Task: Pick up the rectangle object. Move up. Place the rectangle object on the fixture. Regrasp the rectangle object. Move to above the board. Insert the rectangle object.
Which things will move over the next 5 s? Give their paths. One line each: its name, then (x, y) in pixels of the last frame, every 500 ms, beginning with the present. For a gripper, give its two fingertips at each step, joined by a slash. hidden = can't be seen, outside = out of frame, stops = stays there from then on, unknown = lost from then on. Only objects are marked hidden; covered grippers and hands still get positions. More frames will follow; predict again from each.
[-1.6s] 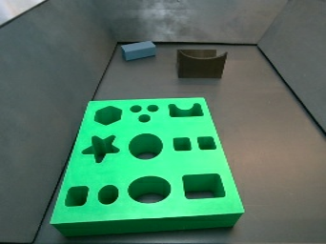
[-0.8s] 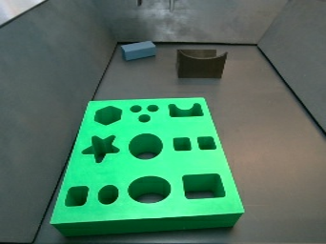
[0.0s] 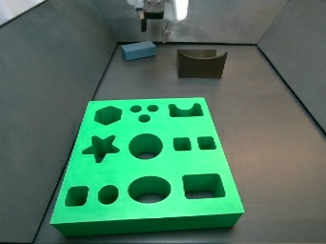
blue rectangular block: (139, 51) (139, 51) (139, 51) (139, 50) (138, 51) (137, 41) (136, 31) (135, 20) (139, 15) (143, 10) (160, 23)
gripper: (165, 42)/(146, 33) (158, 52)/(145, 41) (155, 55)/(145, 44) (153, 52)/(148, 47) (152, 53)/(148, 48) (151, 52)/(146, 47) (152, 37)/(147, 33) (152, 23)/(147, 18) (151, 1)/outside (163, 9)/(153, 6) (181, 23)/(167, 20)

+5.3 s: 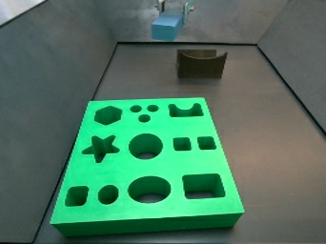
blue rectangular block: (168, 26) (179, 17) (189, 13) (198, 9) (205, 9) (203, 37) (204, 49) stops
gripper: (182, 22)/(168, 21) (189, 12)/(174, 12) (198, 3)/(183, 4) (208, 3)/(193, 3) (209, 21)/(195, 20) (207, 46)/(193, 46) (206, 62)/(194, 62) (215, 61)/(187, 60) (220, 40)/(190, 40) (226, 20)/(193, 19) (234, 2)/outside

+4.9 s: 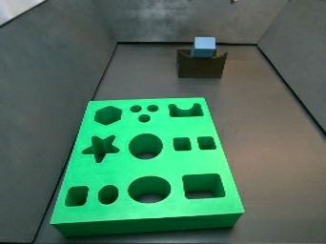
blue rectangular block: (203, 50) (203, 50) (203, 50) (203, 50) (203, 50) (203, 50) (203, 50) (203, 50) (203, 50) (203, 50) (203, 42)
gripper: (233, 2)/outside (233, 3)/outside (231, 1)/outside outside outside outside (222, 8)/(188, 7) (218, 32)/(186, 33) (215, 51)/(185, 52) (215, 54)/(186, 55) (209, 45)/(196, 46)

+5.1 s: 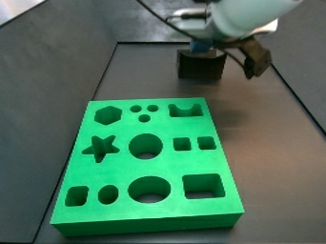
blue rectangular block: (203, 40) (209, 13) (210, 1) (199, 0) hidden hidden hidden (151, 3) (168, 23) (191, 67) (199, 101)
gripper: (211, 38)/(197, 39) (218, 10)/(203, 11) outside outside outside outside outside outside (191, 9)/(150, 7) (207, 69)/(170, 71) (209, 104)/(173, 108)

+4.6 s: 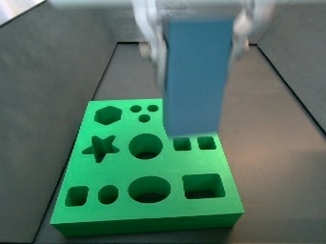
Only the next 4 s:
blue rectangular block: (196, 76) (200, 107) (204, 138) (215, 153) (215, 156) (209, 157) (206, 167) (206, 168) (205, 178)
gripper: (211, 86)/(174, 89) (207, 111)/(171, 116) (215, 136)/(180, 143) (228, 148)/(195, 156) (227, 149)/(196, 155) (221, 150)/(191, 155) (217, 160)/(187, 165) (217, 158)/(188, 163) (212, 169)/(184, 173)

